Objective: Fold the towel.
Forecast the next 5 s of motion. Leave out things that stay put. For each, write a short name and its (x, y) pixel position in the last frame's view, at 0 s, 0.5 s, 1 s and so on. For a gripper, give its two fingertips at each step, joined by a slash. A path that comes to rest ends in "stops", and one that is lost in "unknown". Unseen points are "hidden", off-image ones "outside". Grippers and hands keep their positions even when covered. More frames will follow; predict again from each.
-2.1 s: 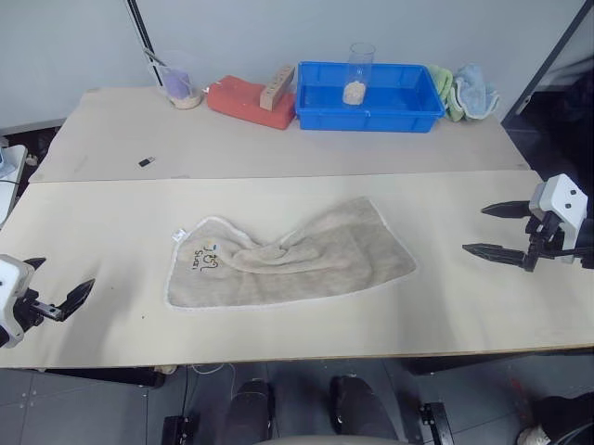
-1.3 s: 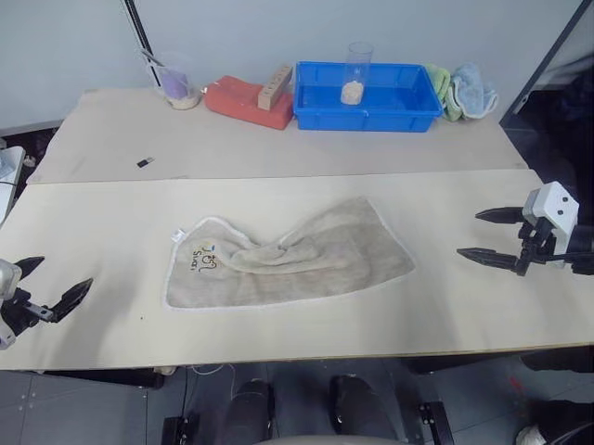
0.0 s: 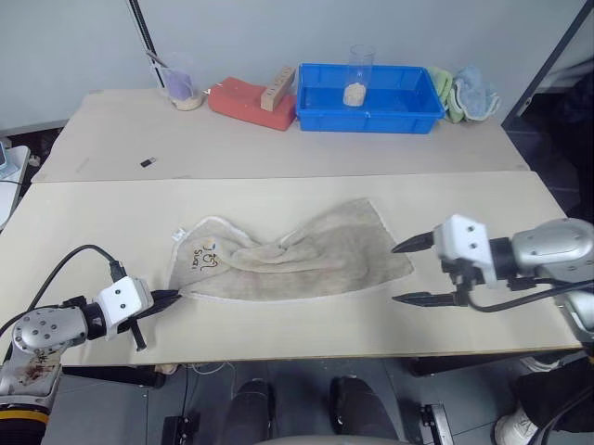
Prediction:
beige towel: (293, 259) (293, 259) (294, 247) (301, 160) (305, 182) (304, 235) (302, 237) (302, 233) stops
left gripper: (179, 292)/(182, 296) (178, 292)/(181, 296) (179, 265)/(182, 268) (167, 133)/(169, 136) (172, 184)/(174, 188) (178, 253)/(181, 256) (177, 226)/(181, 230) (188, 202)/(200, 216) (216, 188)/(231, 225) (264, 218)/(269, 265) (263, 217)/(270, 264)
right gripper: (391, 250)/(392, 298) (390, 264)/(390, 291) (405, 243)/(404, 249) (437, 121)/(436, 123) (443, 178)/(441, 181) (431, 243)/(429, 246) (423, 212)/(420, 216) (427, 198)/(415, 207) (451, 200)/(419, 217) (427, 237)/(399, 241) (412, 236)/(409, 238)

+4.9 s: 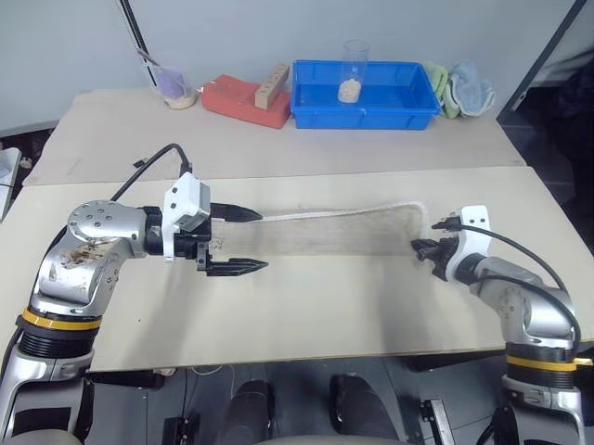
beige towel: (303, 232) (313, 233) (304, 232) (303, 232) (303, 232) (303, 232) (310, 230) (338, 223) (341, 230) stops
left gripper: (263, 218)/(269, 264) (266, 214)/(273, 263) (262, 212)/(273, 261) (232, 209)/(258, 238) (204, 248)/(233, 235) (208, 247)/(235, 235) (234, 227)/(238, 228) (338, 210)/(344, 216) (378, 214)/(396, 236) (298, 213)/(306, 259) (269, 218)/(274, 271)
right gripper: (415, 241)/(411, 243) (401, 218)/(398, 220) (338, 231)/(331, 239) (329, 218)/(310, 246) (311, 197)/(302, 236) (336, 199)/(330, 240) (362, 205)/(355, 244) (418, 230)/(409, 268) (432, 226)/(416, 262) (392, 208)/(369, 231) (378, 215)/(358, 225)

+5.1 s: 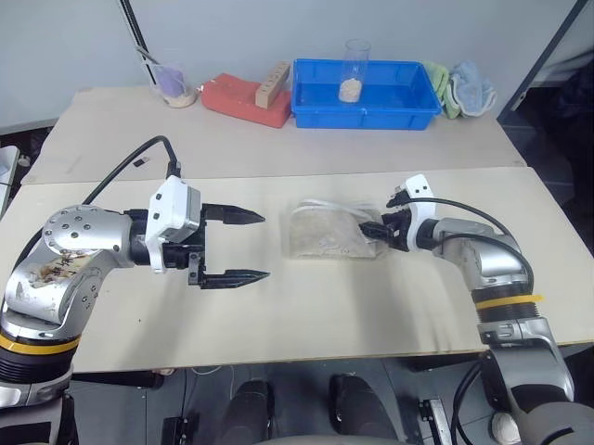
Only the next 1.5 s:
beige towel: (339, 230) (353, 220) (371, 207) (379, 202)
left gripper: (265, 220)/(270, 273) (244, 208)/(255, 258) (221, 195)/(241, 239) (196, 192)/(222, 232)
right gripper: (376, 217)/(358, 225) (395, 197)/(380, 207) (435, 168)/(407, 188) (440, 167)/(413, 197)

